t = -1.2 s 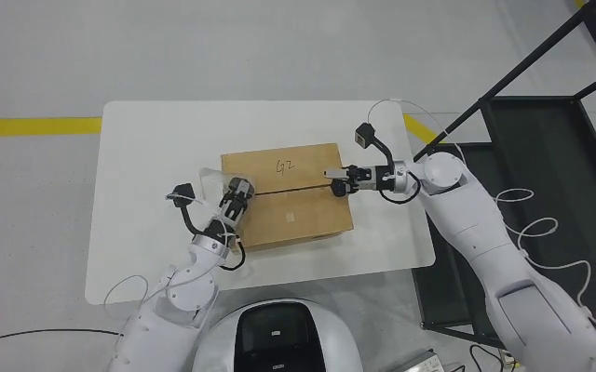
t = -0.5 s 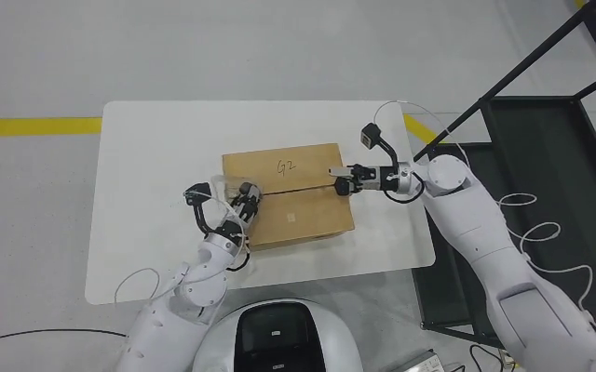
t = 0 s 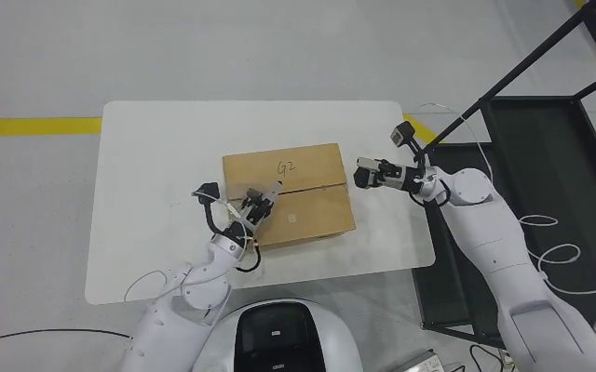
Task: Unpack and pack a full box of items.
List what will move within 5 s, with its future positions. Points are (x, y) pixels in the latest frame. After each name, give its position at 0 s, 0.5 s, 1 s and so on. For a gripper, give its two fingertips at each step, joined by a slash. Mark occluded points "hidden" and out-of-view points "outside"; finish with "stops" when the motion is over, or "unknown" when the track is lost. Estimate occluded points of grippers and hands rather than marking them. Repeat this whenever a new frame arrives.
clear packing tape strip: (244, 193) (256, 192) (267, 190) (272, 190) stops
robot's left gripper: (259, 194)/(282, 183) (277, 185)/(298, 178) (300, 184)/(324, 181) (289, 184)/(308, 185) (237, 191)/(254, 197) (173, 193)/(180, 197) (177, 189)/(188, 188) (164, 191)/(162, 186) (145, 191)/(138, 184) (136, 193)/(127, 186) (122, 192)/(108, 185)
robot's right gripper: (359, 160)/(353, 175) (376, 161)/(367, 179) (387, 162)/(375, 181) (379, 162)/(369, 180) (365, 163)/(359, 178) (348, 170)/(347, 181) (348, 170)/(347, 181) (327, 165)/(327, 171) (280, 178)/(292, 183) (240, 189)/(257, 192) (207, 193)/(236, 198)

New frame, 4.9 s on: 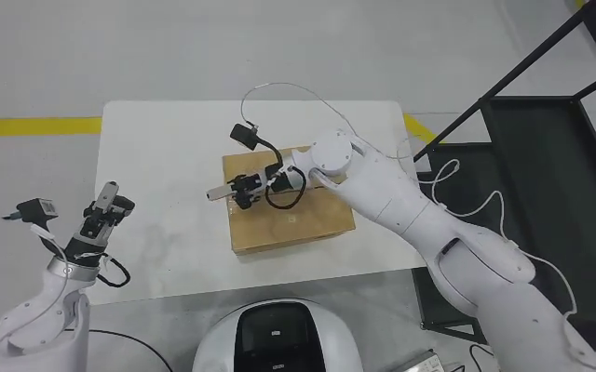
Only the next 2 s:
robot's left gripper: (125, 193)/(112, 185) (113, 193)/(98, 185) (120, 195)/(109, 187) (129, 195)/(124, 188) (133, 195)/(129, 187)
robot's right gripper: (209, 194)/(236, 199) (211, 188)/(240, 196) (237, 183)/(266, 194) (266, 180)/(294, 196) (311, 169)/(334, 193)

